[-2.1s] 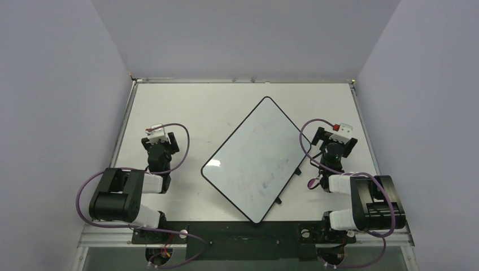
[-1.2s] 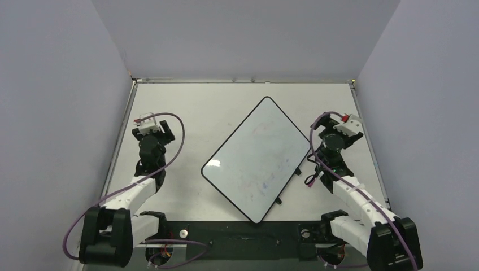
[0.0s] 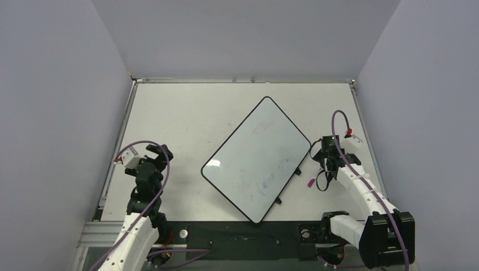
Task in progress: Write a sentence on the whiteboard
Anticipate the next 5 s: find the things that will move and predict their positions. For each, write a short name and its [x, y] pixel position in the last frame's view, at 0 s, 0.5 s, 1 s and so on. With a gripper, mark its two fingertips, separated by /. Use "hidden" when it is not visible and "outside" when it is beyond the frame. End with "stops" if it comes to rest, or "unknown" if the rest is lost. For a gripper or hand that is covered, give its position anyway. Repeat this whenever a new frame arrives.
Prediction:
white marker pen: [319, 172] [319, 172] [319, 172] [319, 170] [323, 155] [306, 143] [284, 131] [269, 124] [269, 124] [263, 126] [263, 126]
magenta marker cap: [311, 183] [311, 183] [311, 183] [310, 180] [313, 166] [298, 155] [277, 146] [263, 140] [262, 141] [257, 142] [257, 141]
robot's left gripper: [148, 160]/[164, 145] [149, 160]/[165, 145] [148, 161]/[164, 145] [148, 160]/[164, 145] [147, 152]/[165, 139] [175, 128]/[191, 128] [220, 135]/[228, 142] [235, 139]/[240, 148] [241, 140]/[245, 149] [256, 137]/[260, 147] [261, 139]/[262, 141]
robot's right gripper: [322, 160]/[336, 171] [320, 167]/[328, 172] [320, 169]/[325, 172] [320, 169]/[321, 170] [327, 153]/[328, 155] [303, 128]/[304, 129] [274, 119]/[275, 119] [271, 117]/[272, 116] [270, 117]/[271, 117] [262, 120]/[263, 120] [261, 122]/[263, 122]

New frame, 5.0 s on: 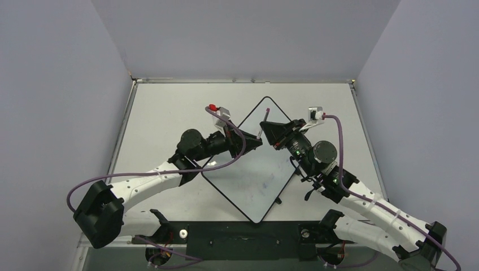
white marker pen: [263, 127] [267, 138] [267, 143] [269, 143] [269, 145] [269, 146] [268, 146] [268, 146] [271, 144] [279, 138] [287, 132]
magenta marker cap: [257, 141] [255, 150] [253, 153] [253, 153] [253, 153] [252, 153] [252, 153] [252, 153] [248, 151] [238, 146] [228, 142]
robot's left gripper: [262, 140]/[263, 141] [260, 148]/[261, 151] [257, 153]/[257, 155] [256, 154]/[257, 157] [257, 153]/[257, 156] [258, 154]/[259, 157] [257, 152]/[258, 157] [257, 152]/[257, 155] [256, 151]/[256, 154] [245, 151]/[246, 154] [230, 141]/[232, 143]
robot's right gripper: [261, 122]/[263, 122] [255, 141]/[260, 138] [254, 151]/[258, 147] [255, 146]/[258, 143] [254, 152]/[257, 148] [254, 149]/[256, 147] [254, 148]/[255, 147] [255, 147]/[256, 146] [255, 146]/[256, 145] [273, 129]/[275, 129] [279, 128]/[281, 128]

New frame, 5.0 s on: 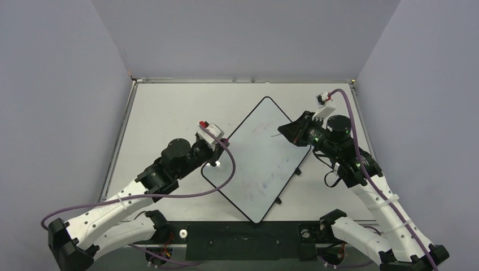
white marker pen: [288, 132] [289, 134] [290, 138] [290, 138] [293, 138] [295, 140] [297, 141] stops
magenta marker cap: [227, 141] hidden hidden hidden [176, 166] stops
robot's left gripper: [226, 140]/[229, 142] [174, 145]/[177, 144] [171, 161]/[173, 160] [168, 166]/[176, 161] [168, 138]/[177, 134] [204, 114]/[210, 114] [227, 118]/[231, 120] [233, 125]/[236, 126] [233, 124]/[236, 125] [231, 129]/[235, 131] [234, 137]/[236, 138]
robot's right gripper: [280, 128]/[281, 128] [281, 130]/[282, 130] [281, 134]/[283, 134] [281, 135]/[282, 135] [284, 134]/[286, 135] [288, 136]/[290, 136] stops

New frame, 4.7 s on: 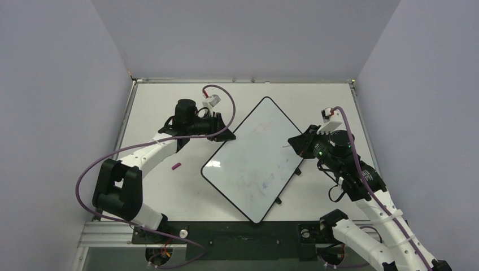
white marker pen: [298, 144] [295, 144] [288, 146] [271, 149] [254, 151] [240, 154] [229, 157] [223, 160] [222, 160] [228, 164] [225, 160]
robot's right gripper: [290, 139]/[291, 139] [286, 139]/[288, 139] [282, 143]/[284, 143] [261, 145]/[263, 145] [238, 151]/[240, 150] [229, 153]/[230, 152] [218, 160]/[220, 158] [212, 159]/[214, 157] [212, 158]/[214, 156] [219, 161]/[220, 160] [216, 156]/[217, 155]

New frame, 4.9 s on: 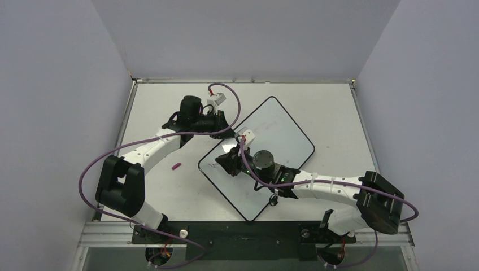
white marker pen: [226, 161] [224, 158] [231, 160] [231, 159] [228, 154] [229, 152] [235, 151] [240, 151] [238, 151] [235, 150] [234, 150]
robot's right gripper: [217, 158]/[218, 157] [215, 155]/[216, 154] [221, 157]/[223, 156] [223, 157]/[225, 156] [220, 149]/[222, 148] [220, 148]/[222, 147] [230, 144]/[231, 143] [233, 146]/[234, 146] [231, 147]/[233, 146] [228, 146]/[229, 145] [225, 146]/[227, 146]

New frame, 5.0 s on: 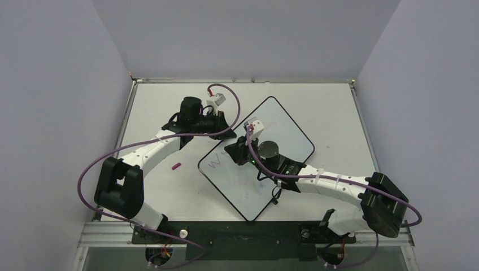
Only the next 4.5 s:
white marker pen: [234, 150] [235, 153] [236, 152] [237, 151] [239, 150] [241, 148] [240, 144] [240, 144] [242, 147] [244, 148]
robot's right gripper: [226, 147]/[227, 146] [227, 149]/[229, 149] [231, 146]/[232, 145] [228, 144]/[230, 143] [233, 148]/[234, 147] [234, 145]/[236, 144] [232, 140]/[234, 139] [232, 139]/[233, 138] [236, 143]/[238, 143] [237, 144]/[239, 144]

